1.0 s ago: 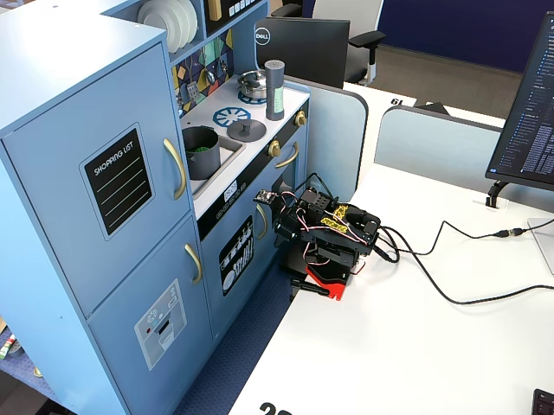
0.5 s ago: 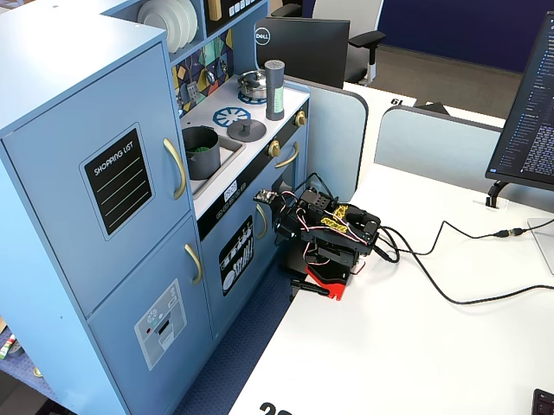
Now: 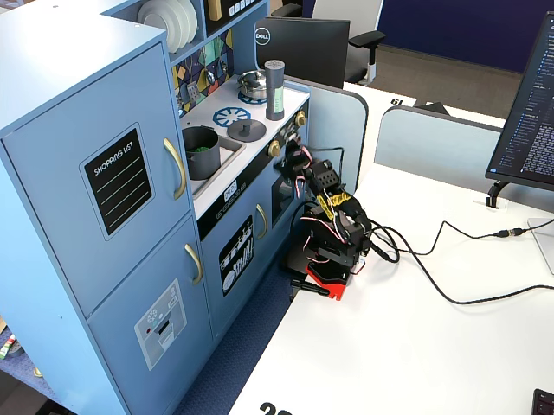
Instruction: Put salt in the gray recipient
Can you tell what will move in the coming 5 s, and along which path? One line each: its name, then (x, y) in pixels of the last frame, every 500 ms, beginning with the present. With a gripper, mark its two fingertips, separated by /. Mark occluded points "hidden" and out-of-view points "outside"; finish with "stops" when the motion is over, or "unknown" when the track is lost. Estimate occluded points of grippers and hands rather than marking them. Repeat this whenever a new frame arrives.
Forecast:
gray salt shaker: (274, 90) (274, 90) (274, 90) (272, 88) (260, 84) (237, 83) (205, 112) (197, 121) (193, 115) stops
black robot gripper: (274, 166)/(280, 164) (263, 105)/(287, 103) (256, 97)/(283, 93) (255, 91)/(278, 88) (248, 83)/(265, 82) (226, 75)/(242, 77) (194, 97)/(197, 117) (185, 107)/(190, 122) (179, 93)/(187, 111) stops

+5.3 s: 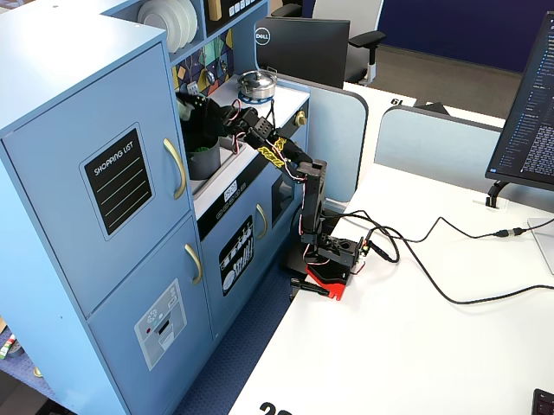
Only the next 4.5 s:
gray salt shaker: (190, 117) (226, 82) (248, 73) (262, 81) (273, 88) stops
black robot gripper: (176, 93)/(185, 112) (212, 74)/(229, 78) (235, 72)/(254, 69) (248, 80)/(268, 78) (259, 87)/(279, 85) (258, 93)/(278, 90) (257, 116)/(281, 108) (274, 158)/(282, 154) (274, 201)/(279, 200) (274, 245)/(277, 246)

